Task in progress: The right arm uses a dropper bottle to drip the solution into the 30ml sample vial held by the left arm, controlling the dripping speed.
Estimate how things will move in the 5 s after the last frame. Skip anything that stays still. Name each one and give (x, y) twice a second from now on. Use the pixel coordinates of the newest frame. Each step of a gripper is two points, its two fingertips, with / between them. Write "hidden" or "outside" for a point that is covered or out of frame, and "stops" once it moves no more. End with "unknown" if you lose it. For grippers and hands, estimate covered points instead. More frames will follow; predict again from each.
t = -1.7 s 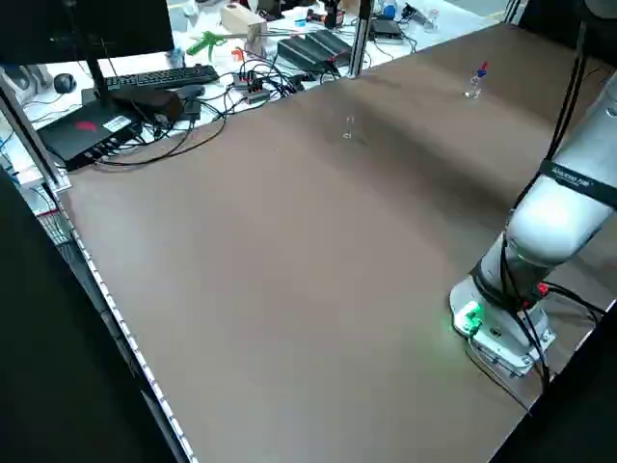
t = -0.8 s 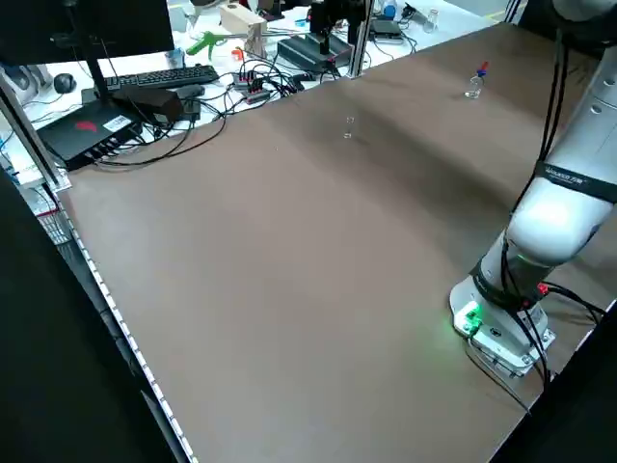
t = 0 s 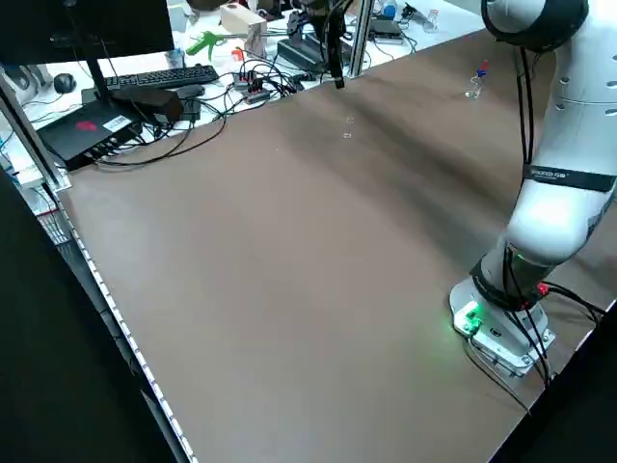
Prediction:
black robot gripper: (340, 88)/(338, 74) (346, 106)/(333, 92) (346, 116)/(331, 103) (346, 125)/(328, 113) (346, 132)/(326, 121) (346, 130)/(323, 124) (351, 132)/(326, 127) (356, 135)/(330, 129) (360, 137)/(333, 131) (359, 133)/(334, 129) (357, 131)/(335, 128)

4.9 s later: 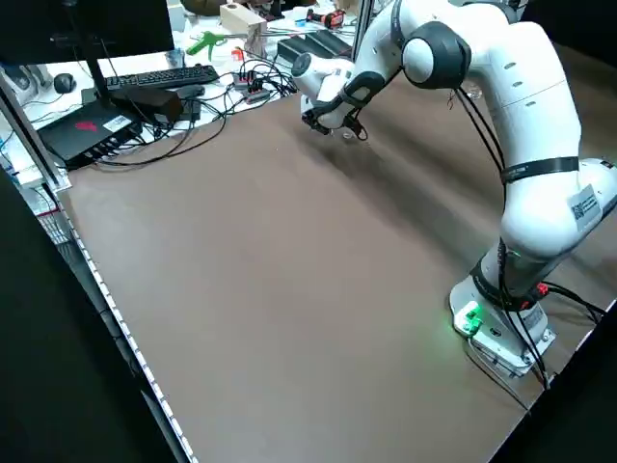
small clear glass vial: (348, 126) (348, 126) (348, 126) (348, 126) (348, 126) (348, 126) hidden hidden (427, 90) (436, 87) (444, 84)
black robot gripper: (358, 131)/(335, 128) (356, 130)/(338, 127) (354, 130)/(341, 125) (353, 129)/(342, 124) (353, 129)/(343, 124) (357, 126)/(347, 121) (377, 109)/(368, 104) (405, 99)/(396, 94) (430, 95)/(422, 90) (438, 92)/(430, 87) (447, 90)/(439, 84)

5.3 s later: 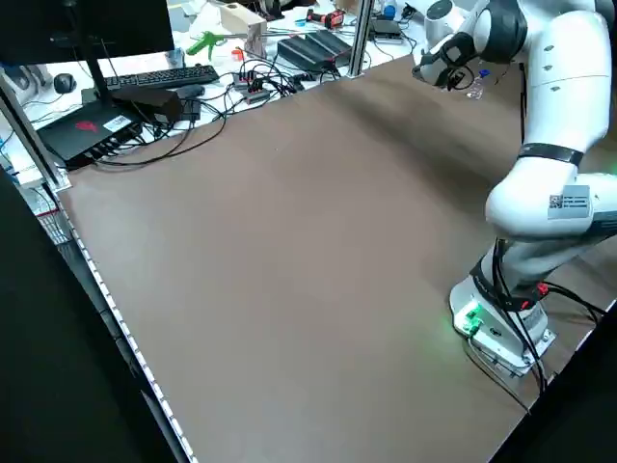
small clear glass vial: (449, 83) (451, 82) (452, 81) (452, 81) (451, 81) (451, 81) (450, 81) (450, 81) (438, 83) (423, 85) (404, 88)
black robot gripper: (451, 89)/(443, 83) (452, 88)/(445, 82) (452, 88)/(445, 81) (452, 88)/(445, 81) (451, 88)/(444, 81) (451, 88)/(444, 81) (450, 88)/(443, 81) (450, 88)/(443, 81) (438, 89)/(431, 83) (424, 91)/(416, 85) (406, 94)/(398, 88)

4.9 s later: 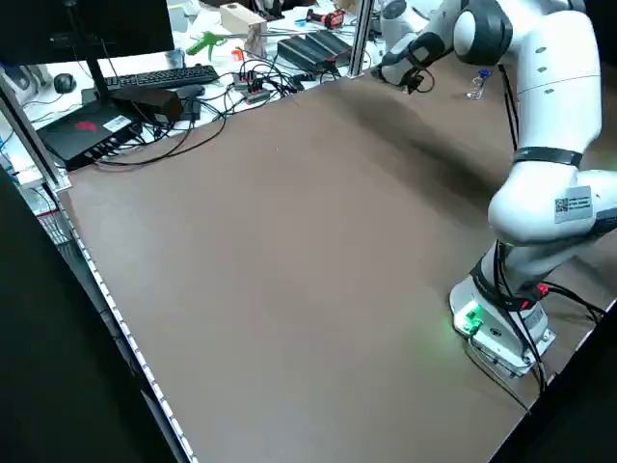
small clear glass vial: (410, 87) (371, 98) (345, 110) (339, 124) (334, 137) stops
black robot gripper: (411, 93)/(403, 87) (375, 104)/(366, 98) (350, 116)/(341, 110) (343, 129)/(334, 123) (336, 143)/(328, 137) (332, 136)/(322, 125) (327, 128)/(315, 114) (323, 117)/(312, 100) (322, 89)/(317, 76) (329, 66)/(337, 57) (336, 43)/(358, 39)

